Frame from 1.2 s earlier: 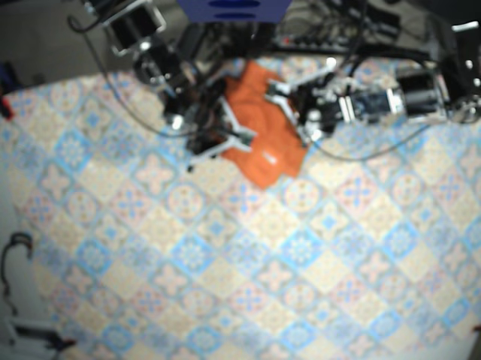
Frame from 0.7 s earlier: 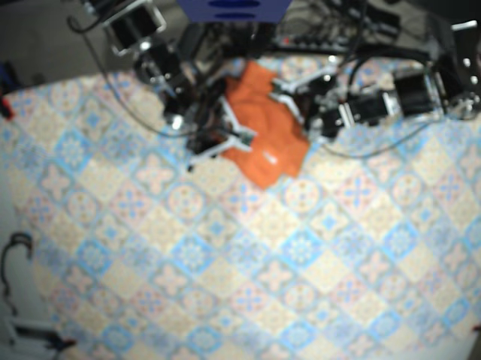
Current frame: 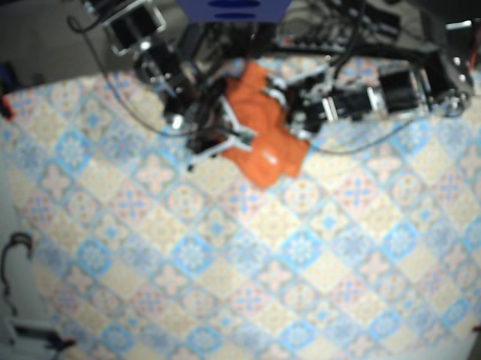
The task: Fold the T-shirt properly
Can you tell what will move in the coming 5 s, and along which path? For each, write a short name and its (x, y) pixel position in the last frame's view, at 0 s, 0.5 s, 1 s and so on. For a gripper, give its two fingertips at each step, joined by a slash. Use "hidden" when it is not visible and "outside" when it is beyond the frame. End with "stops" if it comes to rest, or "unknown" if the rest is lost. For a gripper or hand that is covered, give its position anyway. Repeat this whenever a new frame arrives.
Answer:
orange T-shirt: (261, 125) (260, 129) (259, 135) (256, 142) (254, 147) (251, 151) (249, 156) stops
robot's left gripper: (317, 96)/(318, 95) (299, 115)/(300, 115) (292, 133)/(293, 132) (294, 154)/(294, 153) (289, 157)/(289, 156) (296, 159)/(296, 159) (306, 182)/(307, 174) (320, 191)/(320, 183) (406, 170)/(399, 150) (432, 17)/outside outside
robot's right gripper: (222, 125)/(217, 137) (222, 125)/(217, 137) (223, 122)/(218, 133) (240, 102)/(238, 115) (249, 93)/(247, 105) (239, 101)/(237, 114) (231, 116)/(227, 130) (221, 123)/(210, 147) (145, 110)/(123, 135) (109, 7)/(90, 31) outside

